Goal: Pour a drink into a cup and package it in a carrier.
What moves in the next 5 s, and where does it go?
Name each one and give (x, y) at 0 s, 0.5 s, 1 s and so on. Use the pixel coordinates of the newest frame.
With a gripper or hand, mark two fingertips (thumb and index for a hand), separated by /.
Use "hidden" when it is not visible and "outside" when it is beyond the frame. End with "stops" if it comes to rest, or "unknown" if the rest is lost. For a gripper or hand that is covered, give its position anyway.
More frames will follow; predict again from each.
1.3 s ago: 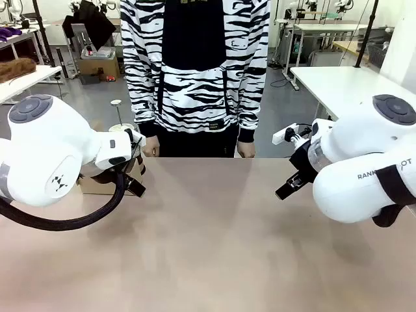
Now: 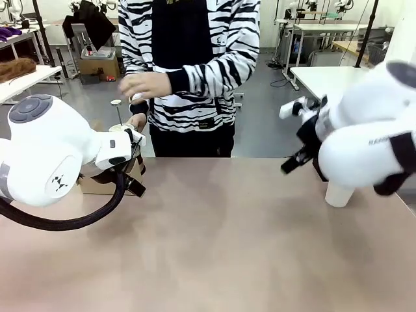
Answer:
glass French press: (129, 150) (129, 149) (130, 149) (131, 149) (131, 149) (131, 149) (133, 146) (144, 134) (155, 122) (158, 119) (160, 120)
hand on the left: (130, 125)/(135, 132) (130, 123)/(136, 130) (131, 121)/(136, 128) (131, 120)/(136, 127) (131, 120)/(136, 127) (131, 121)/(136, 128) (132, 119)/(137, 126) (139, 105)/(140, 115) (146, 91)/(144, 103) (148, 88)/(144, 100) (151, 88)/(147, 101)
hand on the right: (132, 99)/(120, 90) (125, 104)/(112, 100) (119, 110)/(105, 109) (112, 116)/(97, 119) (112, 120)/(99, 122) (113, 125)/(101, 126) (117, 125)/(106, 126) (134, 109)/(124, 110) (151, 93)/(141, 95) (158, 91)/(147, 92) (161, 91)/(150, 92)
robot's right gripper: (305, 158)/(283, 172) (330, 110)/(311, 120) (380, 112)/(373, 123) (378, 113)/(371, 123) (407, 135)/(404, 144) (390, 166)/(387, 177) (373, 172)/(370, 184) (368, 172)/(365, 184) (355, 173)/(351, 185) (341, 171)/(336, 183) (333, 169)/(329, 178)

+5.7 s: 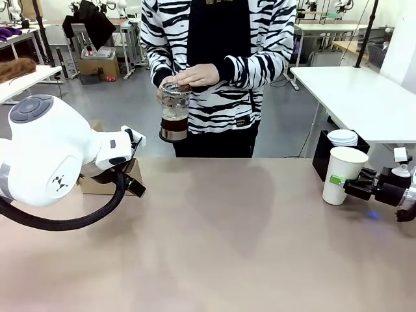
white paper cup: (343, 175) (308, 165) (273, 155) (245, 148) (242, 149) stops
glass French press: (175, 112) (182, 109) (188, 105) (196, 104) (207, 110) (213, 116) (213, 118) stops
hand on the left: (170, 81)/(163, 95) (175, 81)/(170, 94) (181, 80)/(177, 94) (188, 81)/(185, 94) (200, 88)/(198, 98) (212, 93)/(207, 102) (218, 96)/(213, 103) (225, 95)/(219, 102) (231, 93)/(224, 102) (231, 94)/(224, 102) (211, 98)/(206, 106)
hand on the right: (182, 82)/(172, 81) (189, 79)/(180, 78) (196, 75)/(189, 75) (204, 73)/(200, 75) (211, 73)/(218, 85) (220, 80)/(233, 95) (222, 86)/(240, 102) (225, 89)/(244, 107) (228, 92)/(246, 110) (228, 93)/(246, 111) (216, 81)/(233, 97)
robot's right gripper: (335, 169)/(330, 178) (323, 146)/(319, 153) (259, 140)/(252, 145) (240, 145)/(231, 150) stops

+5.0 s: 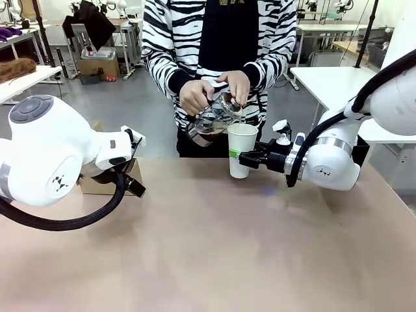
glass French press: (214, 119) (203, 118) (154, 136) (124, 147) stops
white plastic lid: hidden hidden hidden hidden hidden hidden hidden hidden (286, 98) (243, 129) (243, 130)
hand on the left: (211, 98)/(206, 106) (191, 99)/(188, 109) (154, 114)/(155, 123) (128, 123)/(133, 131) (139, 136)/(141, 143) (173, 150)/(171, 157) (201, 136)/(205, 151) (219, 152)/(228, 163) (226, 168)/(236, 180) (229, 168)/(236, 179) (230, 167)/(235, 177)
hand on the right: (216, 81)/(233, 97) (197, 76)/(203, 89) (152, 101)/(147, 108) (142, 116)/(135, 123) (201, 125)/(204, 135) (275, 136)/(283, 141) (328, 130)/(342, 138) (326, 103)/(341, 113) (277, 90)/(289, 102) (229, 131)/(238, 138) (223, 131)/(229, 138)

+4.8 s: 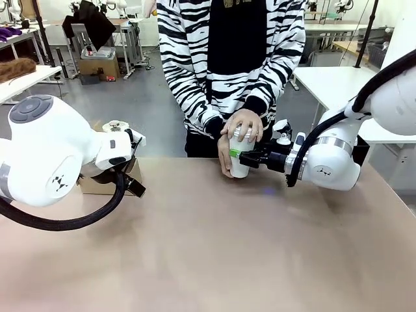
glass French press: (123, 148) (123, 148) (123, 148) (123, 148) (123, 148) (123, 144) (149, 123) (209, 99) (280, 79) (298, 70) (270, 85)
hand on the left: (229, 167)/(235, 177) (230, 166)/(235, 177) (230, 166)/(235, 177) (170, 140)/(167, 145) (121, 120)/(114, 121) (123, 119)/(118, 123) (146, 100)/(144, 111) (201, 80)/(200, 93) (270, 68)/(269, 77) (289, 61)/(289, 68) (259, 71)/(259, 79)
hand on the right: (222, 133)/(229, 137) (226, 129)/(229, 138) (225, 132)/(231, 136) (243, 138)/(248, 143) (255, 143)/(259, 149) (242, 141)/(247, 147) (242, 138)/(247, 144) outside outside outside (264, 125)/(264, 131)

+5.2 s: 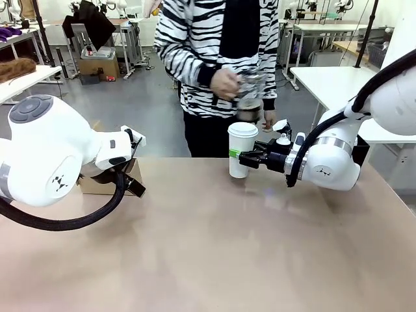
white paper cup: (241, 150) (241, 150) (241, 150) (241, 149) (242, 147) (243, 145) (250, 128) (269, 87) (288, 54) (297, 48) (296, 50)
glass French press: (250, 96) (159, 131) (124, 147) (127, 147) (136, 144) (144, 141) (172, 133) (228, 113) (271, 86) (298, 67) (325, 62)
white plastic lid: (243, 129) (243, 129) (243, 129) (243, 128) (244, 126) (245, 124) (253, 103) (273, 55) (296, 13) (305, 4) (304, 6)
hand on the left: (239, 78)/(239, 87) (159, 106)/(157, 115) (135, 132)/(138, 138) (145, 142)/(149, 146) (147, 131)/(150, 136) (149, 119)/(151, 126) (169, 109)/(170, 118) (217, 98)/(216, 107) (258, 75)/(258, 82) (280, 58)/(281, 66) outside
hand on the right: (264, 125)/(264, 131) (257, 139)/(260, 144) (257, 140)/(261, 146) (258, 139)/(261, 145) (258, 139)/(262, 145) (258, 140)/(262, 145) (254, 135)/(258, 141) (244, 125)/(247, 129) (239, 116)/(240, 120) outside outside
robot's right gripper: (238, 146)/(230, 152) (238, 146)/(230, 152) (238, 146)/(230, 152) (238, 146)/(229, 152) (238, 146)/(229, 152) (238, 145)/(230, 152) (243, 130)/(234, 137) (264, 83)/(253, 89) (285, 44)/(273, 49) (289, 45)/(277, 50) (288, 45)/(276, 50)

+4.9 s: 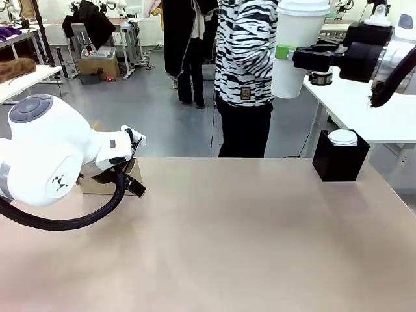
glass French press: (322, 62) (334, 61) (343, 58) (356, 61) (366, 68) (369, 71) stops
cardboard cup carrier: (108, 168) (108, 168) (108, 168) (108, 168) (108, 168) (108, 168) (108, 168) (108, 168) (108, 166) (106, 158) (105, 150)
white lidded paper cup: hidden (87, 162) (87, 162) (87, 162) (87, 162) (87, 162) (87, 162) (87, 162) (87, 160) (85, 152) (83, 143)
hand on the left: outside outside outside outside outside outside outside outside (238, 92)/(235, 93) (215, 91)/(212, 93) (192, 90)/(188, 92)
robot's left gripper: (142, 194)/(120, 180) (142, 194)/(120, 180) (136, 166)/(111, 151) (107, 123)/(76, 113) (105, 123)/(74, 118) (113, 124)/(84, 120) (102, 131)/(95, 131) (99, 131)/(98, 130) (99, 133)/(98, 133) (99, 133)/(98, 133) (97, 110)/(96, 109)

